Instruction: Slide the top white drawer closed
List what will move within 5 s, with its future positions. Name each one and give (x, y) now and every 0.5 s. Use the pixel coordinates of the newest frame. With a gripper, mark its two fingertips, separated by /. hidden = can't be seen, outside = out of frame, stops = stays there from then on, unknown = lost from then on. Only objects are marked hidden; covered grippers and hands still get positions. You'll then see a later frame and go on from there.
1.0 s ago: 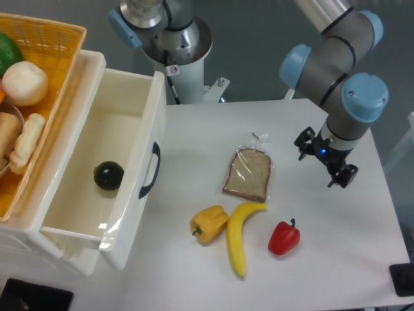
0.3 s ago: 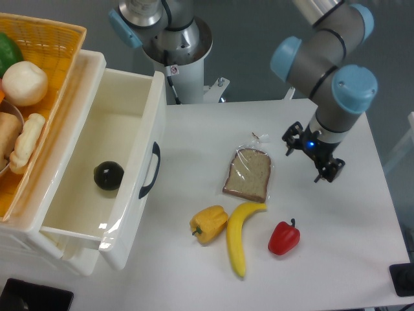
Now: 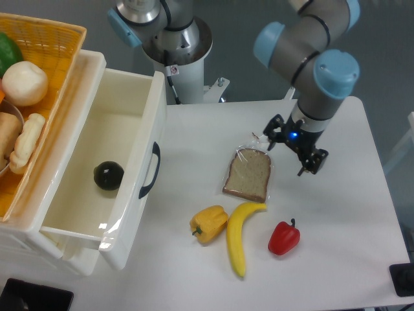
top white drawer: (108, 165) (108, 165) (108, 165) (108, 165) (103, 163) (94, 160) (80, 156) (68, 154) (64, 154) stops
round black fruit: (109, 176) (109, 176) (109, 176) (109, 176) (104, 174) (94, 171) (79, 168) hidden hidden hidden hidden
gripper: (299, 170)/(271, 147) (253, 180)/(235, 169) (197, 180)/(197, 180) (173, 175)/(173, 175) (156, 175)/(156, 175) (147, 168)/(147, 168) (130, 164)/(130, 164) (118, 160)/(118, 160) (114, 160)/(114, 160) (149, 174)/(122, 153) (257, 192)/(220, 175)

